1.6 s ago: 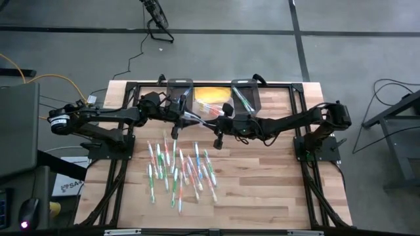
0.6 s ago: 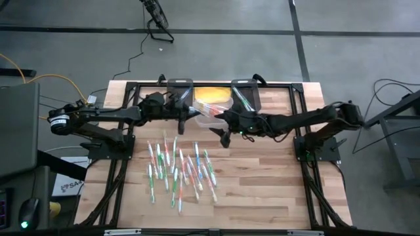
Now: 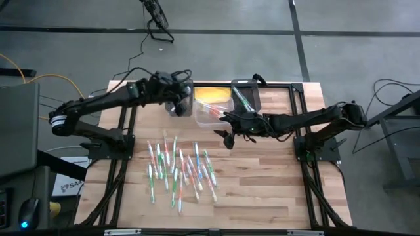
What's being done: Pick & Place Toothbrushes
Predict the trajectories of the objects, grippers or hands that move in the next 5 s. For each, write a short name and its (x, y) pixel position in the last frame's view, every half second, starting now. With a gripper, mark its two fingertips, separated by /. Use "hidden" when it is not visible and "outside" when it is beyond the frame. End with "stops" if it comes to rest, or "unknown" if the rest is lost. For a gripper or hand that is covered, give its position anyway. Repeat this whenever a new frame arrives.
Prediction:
robot's left gripper: (187, 94)/(188, 94) (176, 88)/(176, 88) (176, 91)/(176, 91) (175, 95)/(177, 97) (175, 95)/(177, 97) (180, 87)/(182, 90) (182, 88)/(184, 91) (182, 88)/(184, 91) (182, 89)/(184, 92) (182, 92)/(183, 93) (177, 93)/(177, 93)

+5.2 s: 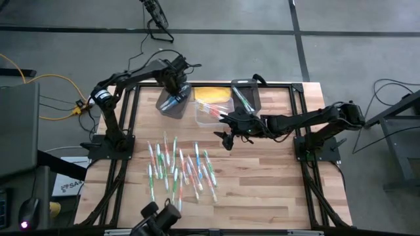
orange toothbrush: (153, 160) (153, 160) (153, 160) (153, 160) (153, 160) (153, 160) (153, 160) (153, 160) (151, 161) (146, 163) (169, 141)
green toothbrush: (151, 184) (151, 184) (151, 184) (151, 184) (151, 184) (151, 184) (151, 184) (151, 184) (146, 184) (128, 187) (127, 187)
robot's left gripper: (176, 95)/(176, 95) (176, 92)/(178, 94) (178, 85)/(181, 89) (185, 107)/(186, 113) (172, 125)/(174, 130) (153, 138)/(158, 140) (147, 143)/(153, 145) (146, 147)/(152, 149) (150, 149)/(153, 151) (155, 149)/(155, 149) (185, 133)/(185, 134)
robot's right gripper: (214, 132)/(219, 121) (214, 132)/(219, 121) (216, 137)/(221, 127) (224, 141)/(231, 130) (242, 128)/(251, 119) (245, 128)/(254, 119) (245, 128)/(254, 119) (244, 129)/(253, 120) (244, 131)/(252, 122) (243, 131)/(252, 122) (228, 136)/(236, 126)

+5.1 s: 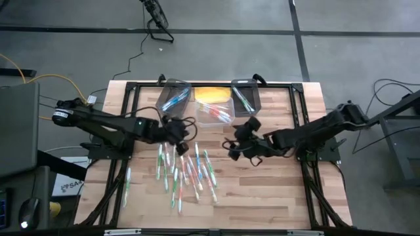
orange toothbrush: (172, 138) (198, 124) (202, 121) (204, 120) (209, 118) (219, 106) (216, 108) stops
robot's left gripper: (189, 132)/(189, 132) (207, 123)/(207, 123) (208, 118)/(208, 118) (210, 117)/(210, 117) (201, 107)/(202, 113) (185, 108)/(187, 114) (184, 113)/(186, 118) (183, 114)/(184, 120) (183, 114)/(184, 120) (182, 115)/(183, 120) (168, 118)/(170, 123)
robot's right gripper: (225, 137)/(232, 126) (208, 135)/(214, 124) (201, 130)/(205, 121) (203, 122)/(203, 122) (206, 120)/(206, 119) (216, 104)/(216, 103) (219, 105)/(219, 105) (217, 106)/(217, 105) (215, 110)/(215, 109) (215, 114)/(218, 108) (214, 114)/(217, 106)

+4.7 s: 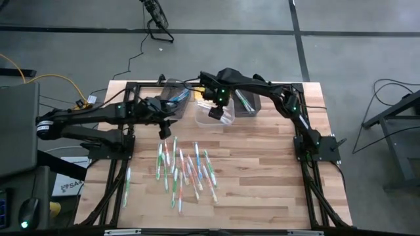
green toothbrush: (127, 187) (127, 187) (127, 187) (127, 187) (127, 187) (127, 187) (128, 187) (134, 186) (157, 171) (180, 157) (191, 149)
robot's left gripper: (175, 115)/(177, 120) (162, 124)/(164, 129) (151, 146)/(155, 149) (140, 162)/(145, 164) (133, 169)/(139, 171) (125, 174)/(131, 176) (126, 178)/(132, 179) (133, 180)/(133, 180) (161, 166)/(161, 166) (187, 148)/(187, 148) (202, 142)/(202, 142)
robot's right gripper: (217, 116)/(220, 109) (213, 118)/(216, 109) (216, 125)/(220, 116) (219, 118)/(223, 109) (222, 129)/(226, 120) (221, 129)/(225, 120) (220, 129)/(224, 119) (220, 130)/(223, 121) (218, 141)/(221, 131) (205, 150)/(207, 139) (196, 152)/(198, 141)

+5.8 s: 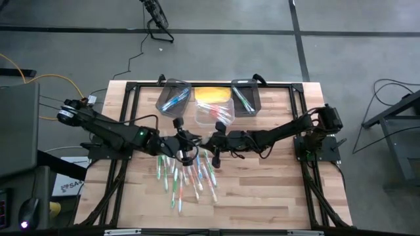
green toothbrush: (198, 146) hidden hidden (246, 99) (247, 99) (246, 99) (245, 100) stops
robot's left gripper: (202, 136)/(202, 138) (184, 123)/(186, 130) (172, 121)/(176, 128) (168, 124)/(172, 130) stops
robot's right gripper: (199, 145)/(199, 145) (213, 129)/(213, 129) (235, 101)/(235, 100) (246, 93)/(246, 93) (248, 95)/(248, 95) (249, 96)/(249, 96) (248, 97)/(248, 97) (249, 100)/(250, 99) (250, 101)/(254, 97) (237, 103)/(242, 99) (223, 134)/(227, 129)

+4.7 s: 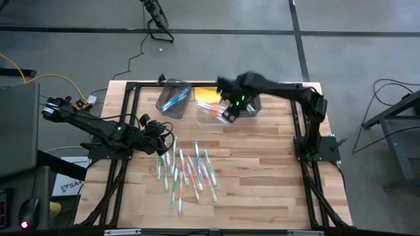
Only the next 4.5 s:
green toothbrush: (211, 168) (211, 168) (211, 168) (211, 168) (212, 168) (224, 157) (238, 123) (241, 115) (244, 106) (247, 99)
robot's right gripper: (234, 115)/(238, 110) (214, 143)/(219, 139) (208, 152)/(213, 147) (203, 156)/(208, 152) (205, 156)/(207, 154) (213, 152)/(213, 152) (227, 116)/(227, 116) (231, 90)/(231, 90) (232, 93)/(232, 93) (238, 86)/(238, 86)

